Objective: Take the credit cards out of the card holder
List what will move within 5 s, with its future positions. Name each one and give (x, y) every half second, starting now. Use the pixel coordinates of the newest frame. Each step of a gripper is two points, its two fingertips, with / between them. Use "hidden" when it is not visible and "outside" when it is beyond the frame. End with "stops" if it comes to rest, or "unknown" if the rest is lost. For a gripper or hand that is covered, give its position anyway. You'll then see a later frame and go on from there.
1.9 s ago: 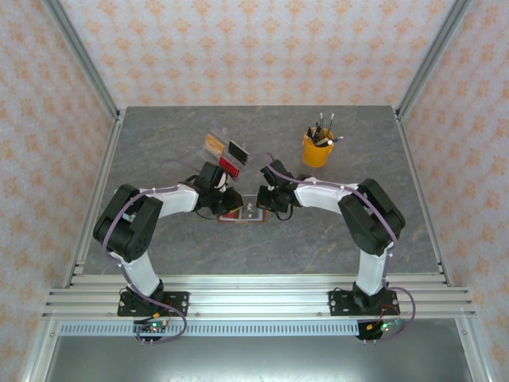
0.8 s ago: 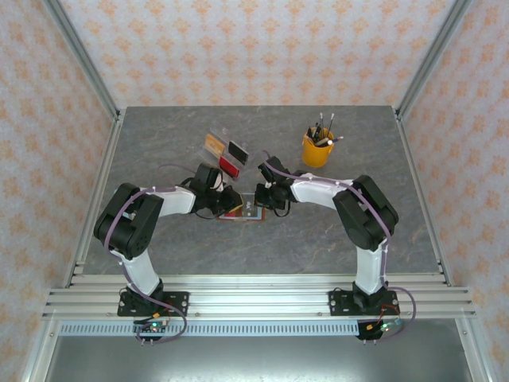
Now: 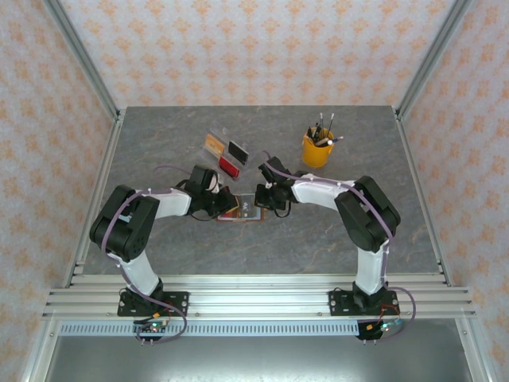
black VIP card: (227, 205) (225, 205) (224, 204) (223, 203) (223, 202) (223, 201) (231, 178) (232, 163) (230, 158) (229, 154) (241, 151)
robot's left gripper: (237, 206)/(237, 205) (234, 207)/(234, 206) (232, 207)/(232, 207) (232, 208)/(236, 205) (232, 206)/(232, 206) (217, 198)/(218, 197) (225, 176)/(225, 175) (223, 160)/(223, 160) (224, 155)/(224, 155) (214, 165)/(220, 158) (167, 182)/(192, 169)
robot's right gripper: (258, 204)/(260, 204) (253, 203)/(256, 204) (248, 204)/(251, 204) (246, 204)/(249, 205) (246, 204)/(249, 205) (246, 200)/(252, 202) (231, 167)/(243, 177) (236, 154)/(239, 161) (234, 157)/(238, 166) (232, 159)/(232, 159) (248, 157)/(248, 157)

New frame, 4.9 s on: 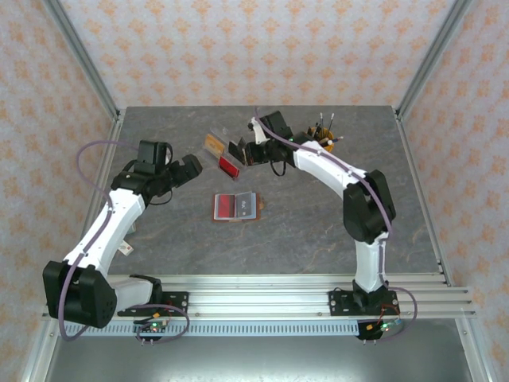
robot's left gripper: (172, 181)/(196, 167) (163, 186)/(189, 174) (166, 189)/(192, 176) (169, 189)/(194, 177) (170, 190)/(195, 178) (186, 194)/(205, 184) (216, 201)/(222, 198) (218, 205)/(220, 203) stops
robot's right gripper: (247, 156)/(247, 156) (240, 154)/(240, 154) (243, 152)/(243, 152) (241, 152)/(243, 150) (241, 151)/(246, 147) (243, 175)/(253, 175) (232, 199)/(236, 201) (233, 200)/(237, 202) (232, 202)/(234, 203) (234, 202)/(234, 202) (242, 202)/(242, 202)

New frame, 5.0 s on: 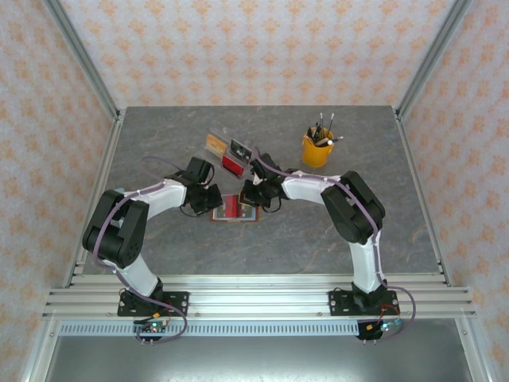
red card: (232, 206) (239, 203) (242, 197) (238, 185) (233, 180) (230, 178) (228, 177) (227, 177) hidden hidden hidden
robot's left gripper: (217, 205)/(219, 205) (216, 201)/(222, 197) (214, 196)/(226, 186) (226, 192)/(236, 179) (231, 182)/(237, 173) (233, 176)/(233, 175) (223, 178)/(224, 178) (230, 167)/(231, 167) stops
robot's right gripper: (242, 202)/(242, 202) (248, 199)/(248, 199) (249, 193)/(249, 193) (245, 180)/(245, 180) (241, 174)/(241, 174) (243, 172)/(243, 172) (254, 171)/(270, 178) (278, 170)/(305, 172) (285, 169)/(312, 171) (289, 170)/(317, 172) (289, 170)/(317, 172)

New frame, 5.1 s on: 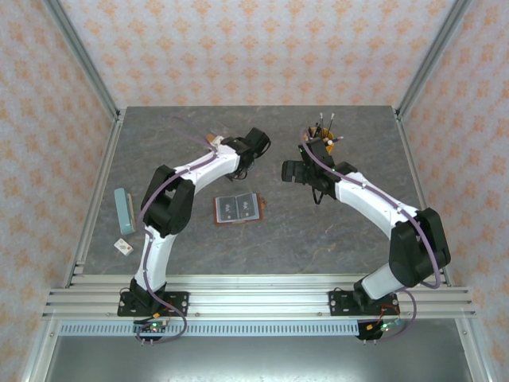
robot's left gripper: (229, 164)/(230, 164) (229, 164)/(230, 162) (231, 167)/(233, 164) (215, 159)/(223, 151) (184, 197)/(206, 182) (172, 204)/(198, 190) (183, 209)/(209, 197) (202, 209)/(221, 200) (218, 214)/(226, 211) stops
robot's right gripper: (289, 170)/(317, 172) (289, 171)/(317, 173) (289, 171)/(317, 173) (286, 173)/(313, 174) (277, 173)/(299, 175) (243, 194)/(257, 195) (242, 195)/(256, 195) (242, 198)/(255, 198) (240, 197)/(251, 198) (242, 195)/(250, 196) (232, 196)/(239, 198)

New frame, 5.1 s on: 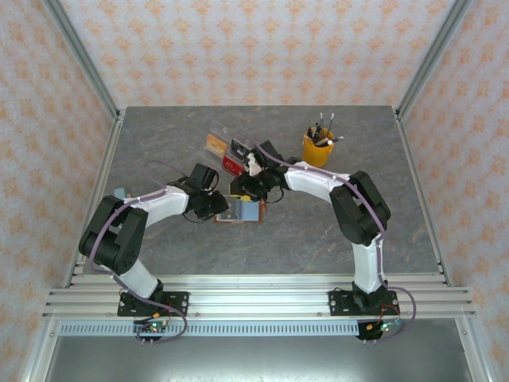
robot's left gripper: (220, 211)/(225, 209) (211, 207)/(216, 204) (201, 204)/(207, 201) (215, 202)/(220, 199) (218, 206)/(220, 205) (219, 208)/(220, 207) (219, 207)/(220, 207) (219, 208)/(220, 207) (219, 208)/(219, 208) (218, 208)/(219, 207) (220, 199)/(222, 198)
robot's right gripper: (231, 195)/(238, 198) (229, 195)/(237, 198) (230, 198)/(238, 201) (232, 192)/(244, 197) (239, 198)/(244, 200) (239, 203)/(243, 204) (239, 204)/(241, 204) (238, 204)/(240, 205) (238, 205)/(239, 205) (245, 204)/(245, 205) (241, 203)/(247, 205)

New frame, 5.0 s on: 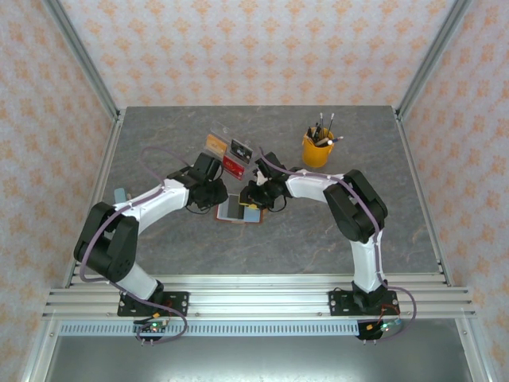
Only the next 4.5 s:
second black VIP card: (236, 207) (234, 207) (232, 208) (232, 207) (236, 205) (247, 199) (251, 184) (247, 182) (245, 179) (235, 166)
robot's left gripper: (220, 199)/(222, 198) (225, 205)/(226, 205) (223, 208)/(224, 208) (222, 208)/(223, 208) (221, 208)/(224, 207) (218, 208)/(228, 203) (239, 185)/(254, 174) (245, 186)/(250, 180) (244, 184)/(245, 184) (223, 176)/(223, 176)
robot's right gripper: (241, 203)/(247, 205) (241, 203)/(246, 205) (239, 203)/(242, 205) (237, 204)/(240, 205) (242, 204)/(242, 204) (255, 198)/(255, 198) (258, 179)/(258, 179) (256, 179)/(256, 179) (257, 178)/(260, 182) (277, 166)/(300, 172)

